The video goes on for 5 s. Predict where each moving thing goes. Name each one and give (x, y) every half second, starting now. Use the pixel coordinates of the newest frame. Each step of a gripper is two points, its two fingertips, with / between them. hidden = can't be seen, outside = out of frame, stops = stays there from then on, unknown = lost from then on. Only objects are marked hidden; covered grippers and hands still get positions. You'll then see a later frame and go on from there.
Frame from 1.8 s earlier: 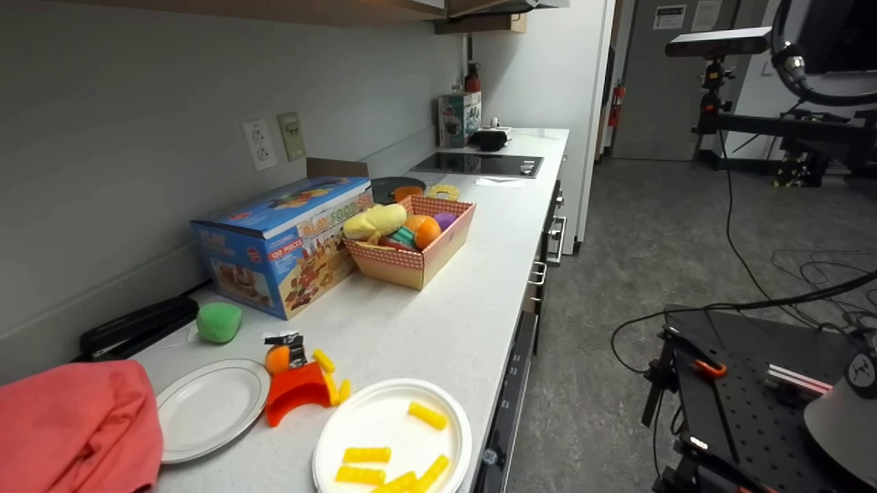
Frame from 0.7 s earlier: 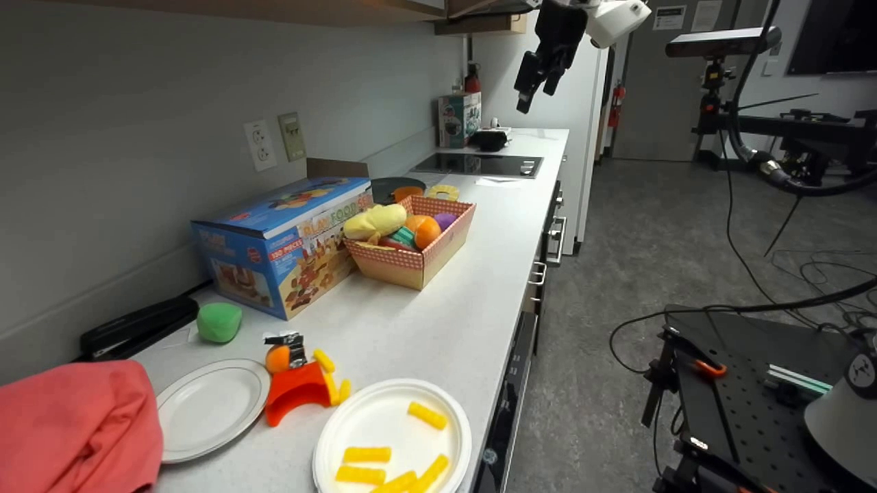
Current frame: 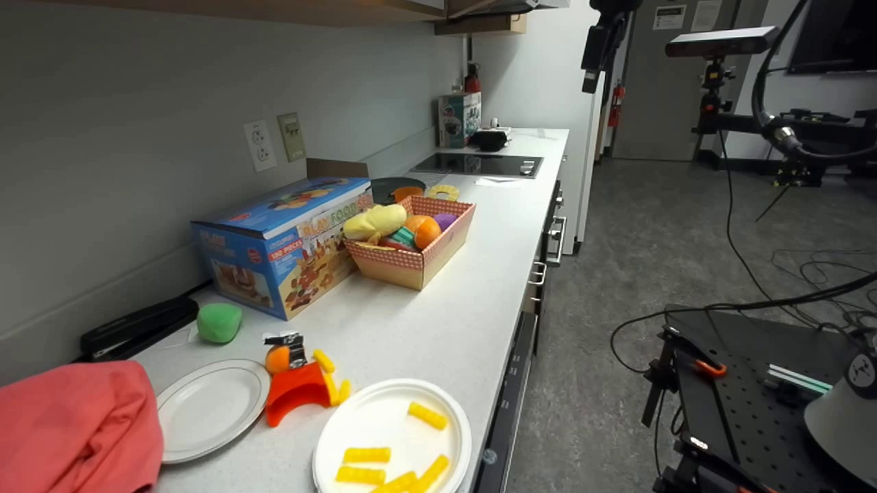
robot gripper: (588, 92)/(603, 71) (602, 54)/(613, 39) (586, 29)/(592, 12) (536, 18)/(549, 7) (490, 15)/(510, 7) (478, 42)/(500, 28) (477, 45)/(499, 32) outside outside outside outside

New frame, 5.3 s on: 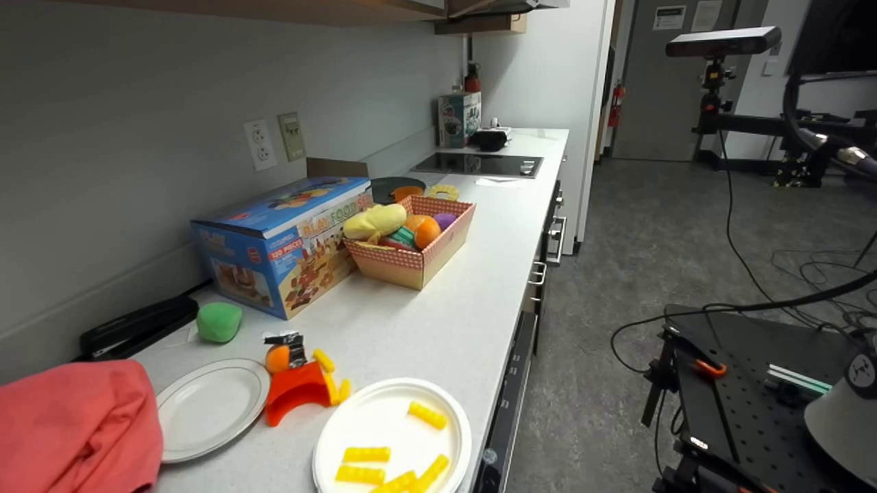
wooden cabinet door: (417, 5) (419, 5) (422, 5) (444, 5) (482, 5) (490, 5) (491, 5) (494, 5) (502, 5) (509, 5) (514, 5)

